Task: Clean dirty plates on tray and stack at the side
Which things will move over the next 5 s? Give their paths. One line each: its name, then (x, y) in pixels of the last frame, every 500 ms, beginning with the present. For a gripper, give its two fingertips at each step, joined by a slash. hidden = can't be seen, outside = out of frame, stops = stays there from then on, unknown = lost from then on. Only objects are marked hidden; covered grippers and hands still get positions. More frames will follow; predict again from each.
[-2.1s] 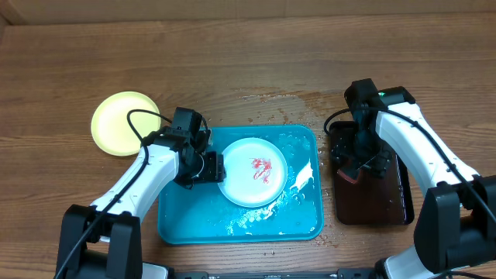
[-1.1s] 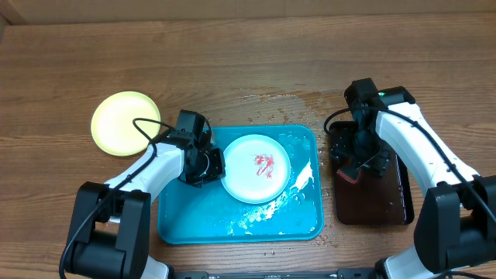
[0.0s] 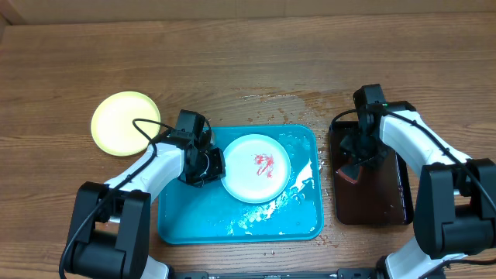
light blue plate: (256, 169) (256, 169) (256, 170) (255, 174) (255, 176) (255, 178) (257, 181) (262, 186) (267, 189) (270, 187) (273, 193)
red and green sponge: (353, 168) (351, 165) (357, 168) (347, 166) (324, 156) (284, 159) (274, 174) (280, 188) (275, 201) (273, 170) (281, 183)
robot's left gripper: (223, 176)/(224, 176) (223, 176)/(223, 176) (223, 178)/(223, 178) (223, 178)/(223, 178) (223, 180)/(223, 180) (223, 180)/(223, 180) (224, 183)/(224, 183) (230, 185)/(230, 185) (235, 186)/(235, 186) (238, 187)/(238, 187) (240, 188)/(240, 188)
robot's right gripper: (348, 155)/(362, 164) (355, 162)/(355, 162) (368, 148)/(368, 148) (361, 157)/(361, 157) (332, 142)/(332, 142) (274, 154)/(274, 154) (263, 171)/(263, 171) (288, 179)/(288, 179) (266, 199)/(266, 198) (273, 166)/(273, 166) (287, 179)/(287, 179)

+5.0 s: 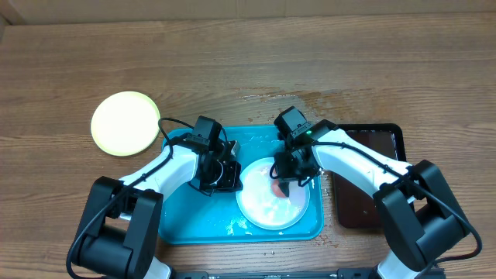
light blue plate: (273, 193) (273, 190) (273, 187) (274, 186) (275, 183) (276, 181) (276, 178) stops
red and green sponge: (281, 183) (270, 181) (258, 179) (267, 174) (277, 184) (286, 195) (285, 179) (285, 163) (322, 148) (355, 161) (360, 173)
robot's right gripper: (287, 179)/(287, 179) (280, 192)/(280, 192) (254, 184)/(254, 184) (279, 170)/(279, 170) (299, 182)/(299, 182) (281, 192)/(281, 192) (280, 177)/(280, 177) (287, 156)/(287, 156) (320, 140)/(320, 140) (367, 153)/(367, 153) (348, 160)/(383, 177)

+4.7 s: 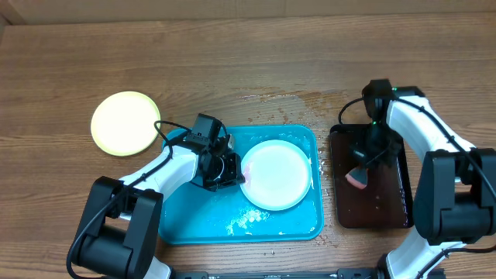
light blue plate: (276, 175) (276, 175) (284, 170) (307, 150) (340, 139) (363, 128) (368, 122) (370, 122) (372, 123) stops
robot's left gripper: (243, 181)/(243, 181) (243, 181)/(243, 181) (247, 176)/(247, 176) (270, 145)/(270, 145) (305, 127)/(305, 127) (329, 107)/(329, 107) (348, 110)/(348, 110) (351, 109)/(351, 109) (358, 108)/(358, 108) (357, 107)/(357, 107) (361, 119)/(361, 119)
robot's right gripper: (365, 168)/(365, 168) (348, 155)/(384, 172) (375, 74)/(419, 94) (430, 64)/(471, 94) (447, 62)/(479, 95) (445, 63)/(477, 96) (445, 64)/(477, 97) (445, 64)/(477, 97) stops

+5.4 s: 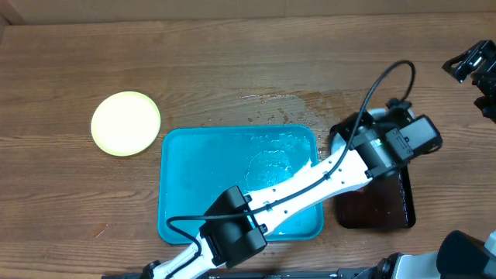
light blue plate: (370, 131) (367, 134) (283, 82) (269, 95) (219, 119) (168, 128) (118, 136) (119, 127) (126, 123) stops
robot's left gripper: (351, 118)/(351, 118) (347, 122)/(347, 122) (249, 77)/(249, 77) (236, 100)/(236, 100) (187, 135)/(187, 135) (107, 154)/(107, 154) (100, 163)/(100, 163) (88, 144)/(89, 142) (104, 137)/(114, 125) (121, 104)/(146, 92) (111, 67)/(151, 68)
robot's right gripper: (443, 67)/(475, 100) (443, 67)/(475, 100) (442, 70)/(474, 103) (441, 71)/(473, 105) (439, 73)/(470, 107) (391, 78)/(428, 103) (360, 85)/(399, 103) (357, 86)/(395, 103) (357, 86)/(396, 103) (368, 67)/(413, 76) (414, 78)/(479, 69)

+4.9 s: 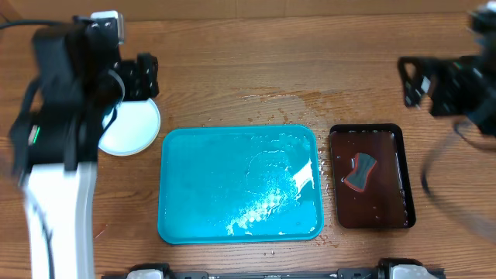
robot's left gripper: (120, 65)/(155, 63) (77, 142)/(124, 148) (57, 237)/(121, 242) (53, 241)/(129, 246) (73, 260)/(140, 265) stops
robot's right gripper: (398, 65)/(455, 62) (441, 165)/outside (447, 187)/outside (460, 229)/outside (447, 223)/outside (448, 222)/outside (441, 226)/outside (446, 218)/outside (426, 223)/outside (373, 174)/(424, 153) (362, 158)/(406, 142)

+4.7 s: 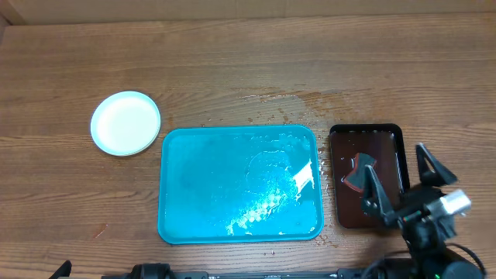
robot's left gripper: (73, 262)/(141, 266) (73, 262)/(141, 266) (73, 262)/(141, 266) (73, 262)/(141, 266) (73, 262)/(141, 266) (68, 256)/(137, 260) (68, 178)/(141, 185) (122, 153)/(176, 165) (135, 150)/(184, 161) (147, 153)/(190, 163) (154, 161)/(194, 169)
robot's right gripper: (365, 164)/(412, 143) (364, 154)/(407, 143) (358, 157)/(396, 155) stops

